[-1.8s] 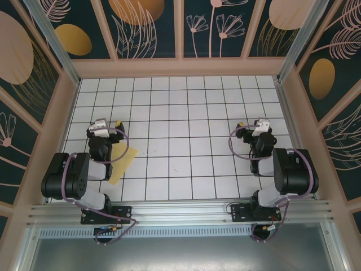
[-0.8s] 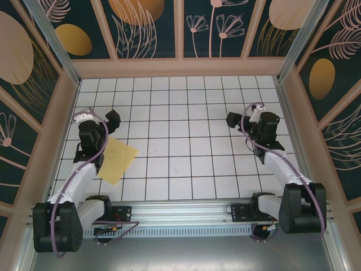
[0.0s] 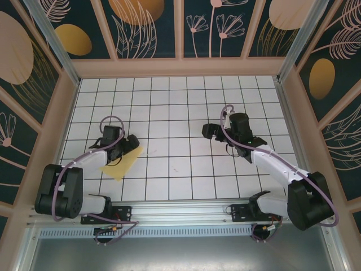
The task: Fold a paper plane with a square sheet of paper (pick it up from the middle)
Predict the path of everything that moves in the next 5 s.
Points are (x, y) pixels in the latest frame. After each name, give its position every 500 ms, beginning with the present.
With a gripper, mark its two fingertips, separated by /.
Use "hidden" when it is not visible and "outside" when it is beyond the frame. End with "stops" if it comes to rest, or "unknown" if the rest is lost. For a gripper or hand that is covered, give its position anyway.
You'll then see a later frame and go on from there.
yellow paper sheet: (116, 156) (145, 150) (174, 145) (180, 144) (182, 147) stops
robot's left gripper: (120, 152)/(135, 143) (162, 142)/(177, 137) (184, 141)/(200, 139) (150, 129)/(168, 125) (136, 131)/(155, 126) (130, 132)/(149, 126) (127, 140)/(144, 132) stops
robot's right gripper: (205, 128)/(221, 130) (222, 132)/(239, 140) (223, 135)/(237, 142) (187, 133)/(198, 135) (189, 143)/(198, 146) (183, 139)/(197, 140) (175, 147)/(189, 147) stops

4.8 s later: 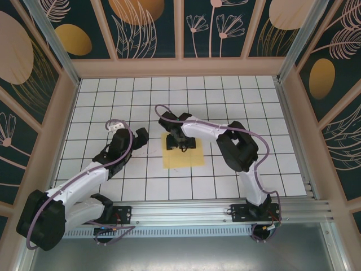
yellow paper sheet: (183, 150) (183, 150) (183, 150) (183, 150) (182, 149) (182, 146) (185, 143) (188, 145) (191, 144) (193, 146) (193, 147)
robot's left gripper: (125, 139)/(142, 131) (125, 139)/(142, 131) (125, 139)/(142, 131) (125, 139)/(143, 131) (125, 139)/(143, 132) (126, 140)/(143, 133) (143, 137)/(158, 133) (157, 136)/(166, 133) (163, 136)/(169, 134) (169, 139)/(175, 137) (170, 137)/(176, 135)
robot's right gripper: (174, 147)/(190, 146) (174, 149)/(187, 147) (174, 148)/(189, 147) (174, 149)/(190, 147) (176, 148)/(188, 147) (174, 134)/(181, 135) (186, 141)/(193, 144) (191, 142)/(200, 145) (197, 141)/(206, 144) (198, 143)/(207, 146) (197, 144)/(206, 147)

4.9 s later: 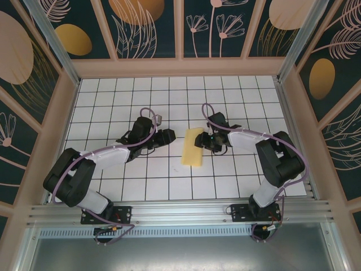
robot's left gripper: (170, 137)/(176, 135) (170, 138)/(176, 136) (171, 138)/(176, 136) (171, 138)/(176, 136) (171, 138)/(177, 136) (179, 138)/(181, 138) (183, 141)/(183, 141) (185, 141)/(185, 141) stops
robot's right gripper: (197, 145)/(206, 147) (196, 144)/(205, 147) (195, 144)/(205, 147) (195, 144)/(205, 147) (195, 145)/(205, 147) (195, 145)/(205, 148) (195, 145)/(205, 148) (195, 145)/(205, 148) (195, 145)/(205, 148) (195, 145)/(205, 148) (195, 137)/(203, 139)

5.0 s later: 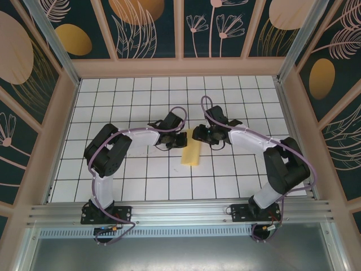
robot's right gripper: (195, 136)/(203, 139) (196, 145)/(198, 145) (199, 150)/(201, 151) (196, 146)/(199, 148) (197, 155)/(200, 156) (194, 153)/(197, 155) (196, 159)/(198, 160) (195, 163)/(197, 164) (195, 161)/(198, 162) (197, 160)/(200, 162) (199, 154)/(201, 156)

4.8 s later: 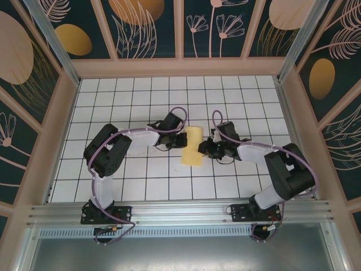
robot's right gripper: (198, 150)/(201, 152) (199, 152)/(201, 153) (199, 149)/(201, 151) (197, 143)/(200, 144) (198, 142)/(201, 144) (200, 140)/(202, 142) (198, 133)/(201, 135) (199, 133)/(201, 135) (200, 132)/(202, 133) stops

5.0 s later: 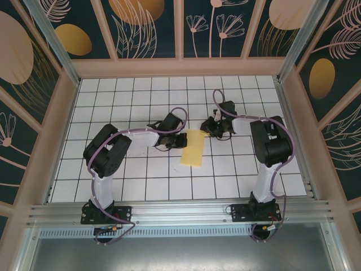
robot's left gripper: (185, 145)/(185, 145) (185, 145)/(185, 145) (184, 144)/(185, 144) (184, 144)/(185, 144) (184, 144)/(185, 144) (184, 144)/(185, 144) (177, 142)/(182, 142) (170, 142)/(176, 140) (172, 144)/(178, 141) (173, 145)/(180, 143) (176, 148)/(182, 145)
robot's right gripper: (201, 129)/(203, 131) (202, 127)/(204, 129) (204, 127)/(206, 129) (196, 146)/(199, 148) (195, 156)/(198, 158) (195, 166)/(199, 167) (200, 141)/(205, 143) (196, 145)/(202, 147) stops

